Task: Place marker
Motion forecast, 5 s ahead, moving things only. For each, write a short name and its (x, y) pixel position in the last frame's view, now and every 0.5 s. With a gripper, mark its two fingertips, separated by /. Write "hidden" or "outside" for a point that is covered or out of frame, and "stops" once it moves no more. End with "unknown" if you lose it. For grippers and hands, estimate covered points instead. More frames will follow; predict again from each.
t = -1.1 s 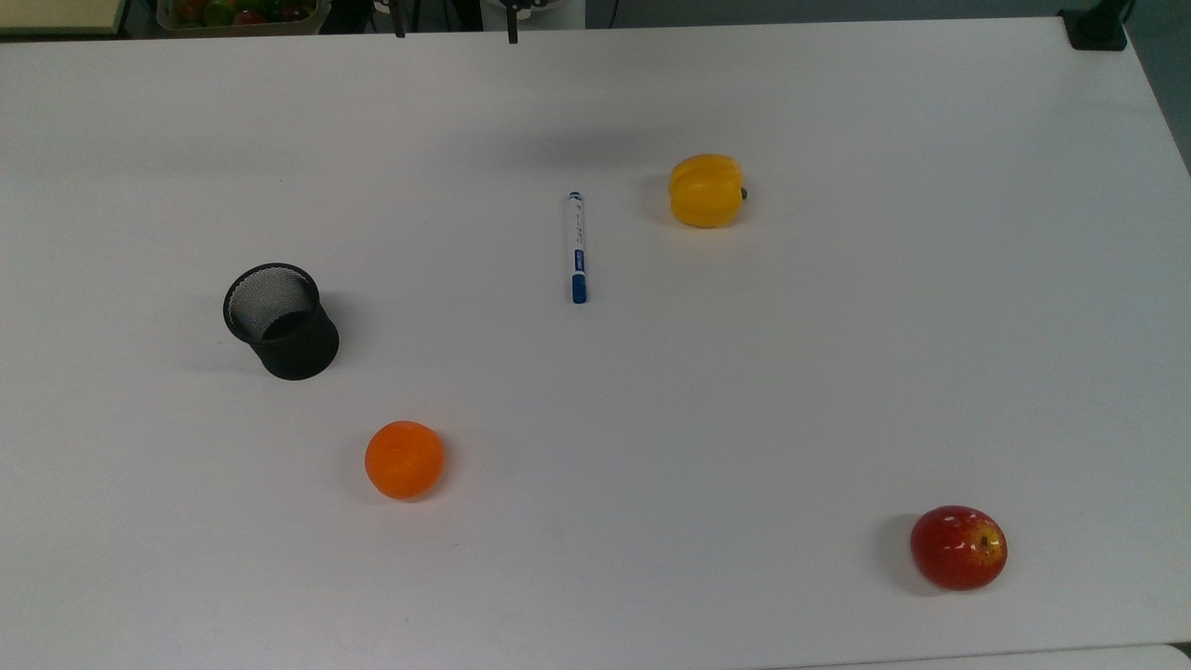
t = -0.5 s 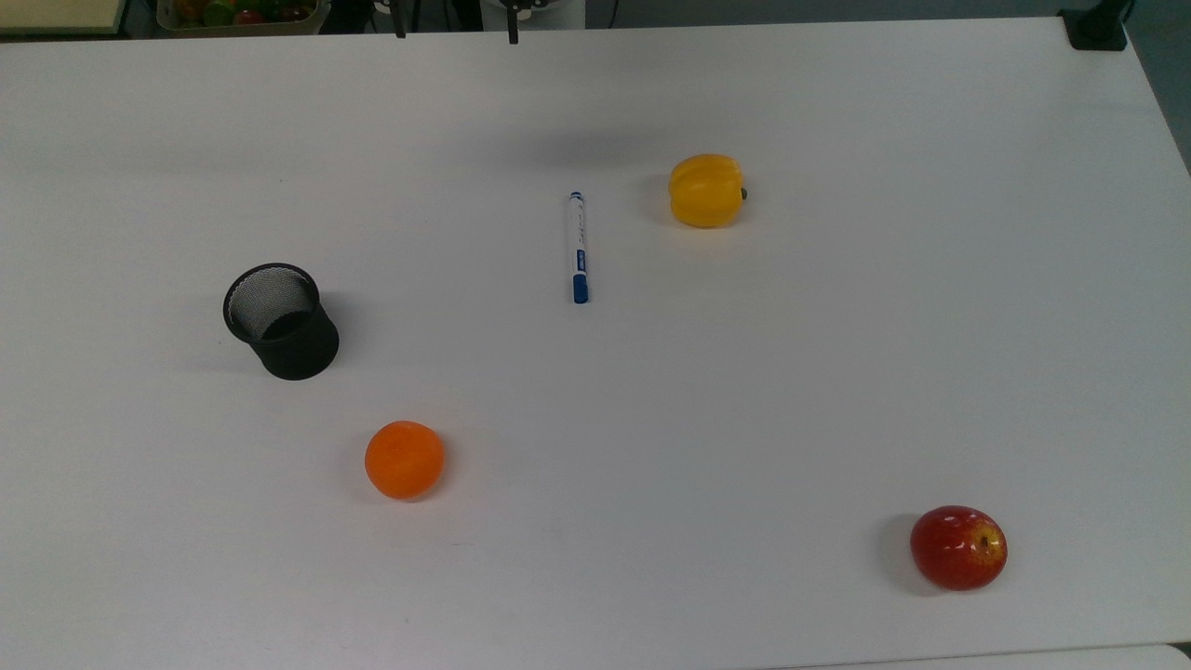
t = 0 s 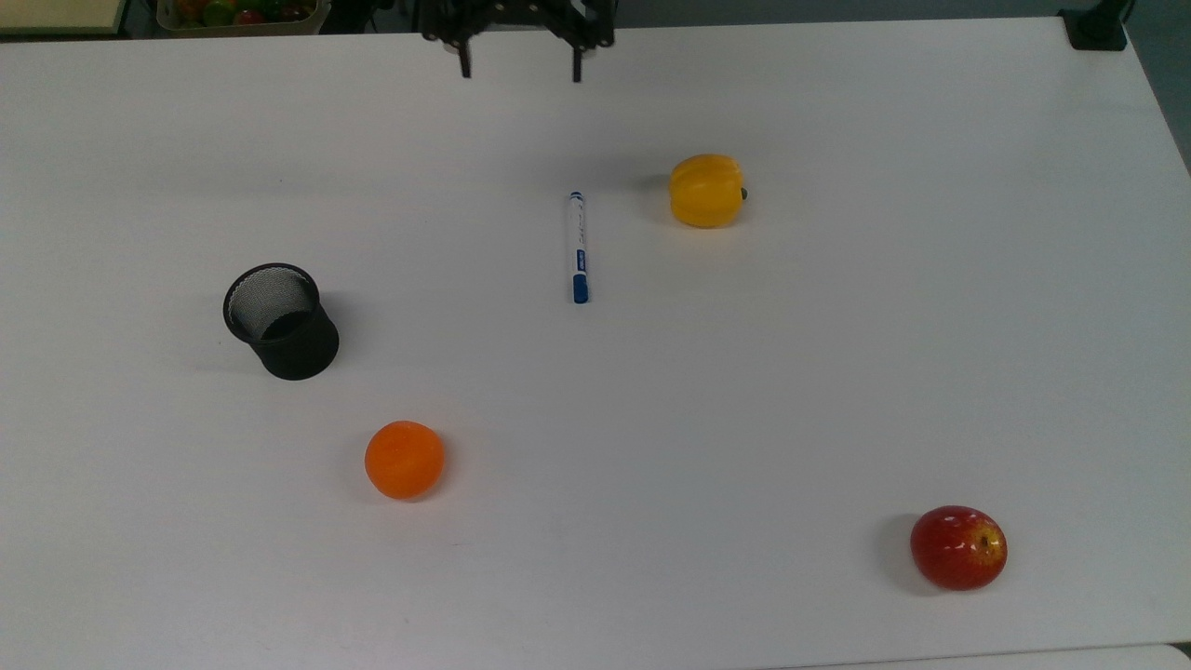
blue and white marker: (579, 247) (579, 247) (579, 247) (579, 247) (579, 247) (581, 247) (577, 230) (546, 173) (428, 176) (300, 207) (246, 280)
gripper: (474, 73)/(573, 76) (527, 192)/(615, 194) (545, 246)/(625, 245) (554, 256)/(610, 254) (564, 275)/(595, 274) (573, 276)/(586, 275) (572, 266)/(585, 266) (541, 187)/(556, 188) (401, 180)/(417, 182) (272, 215)/(289, 219) (212, 294)/(229, 298)

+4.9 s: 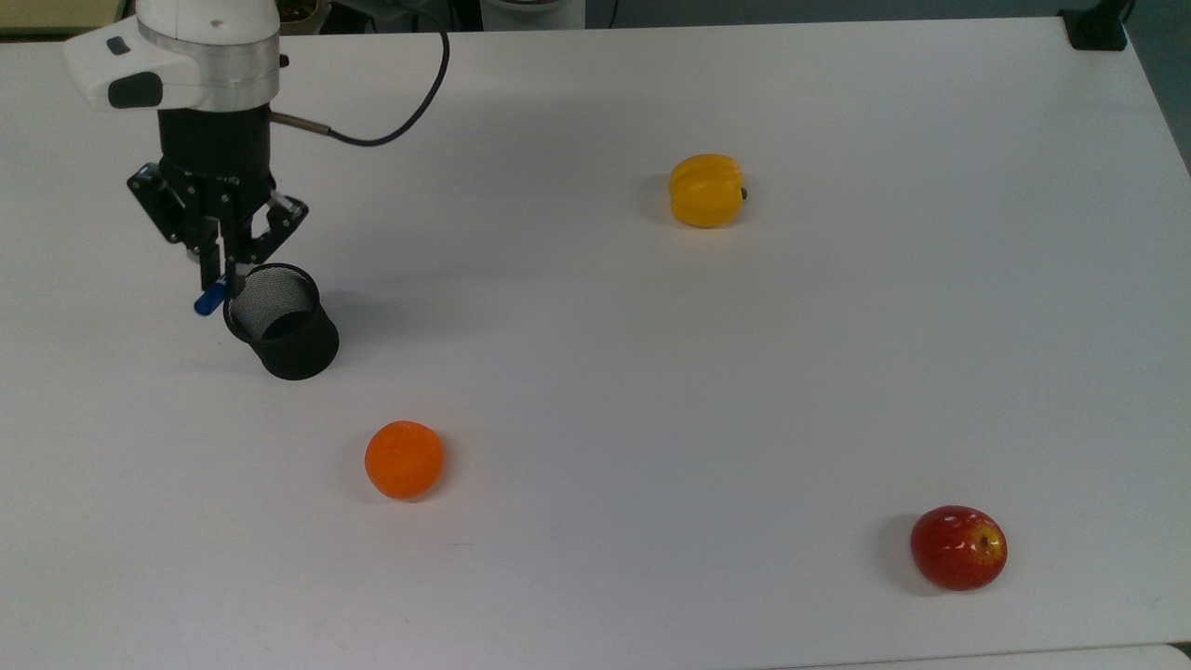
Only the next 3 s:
blue and white marker: (246, 275) (247, 312) (261, 313) (273, 320) stops
gripper: (218, 286)/(235, 290) (216, 327)/(233, 331) (231, 328)/(249, 332) (204, 314)/(280, 333) (228, 314)/(325, 334) (386, 267)/(483, 273) (441, 126)/(536, 129)

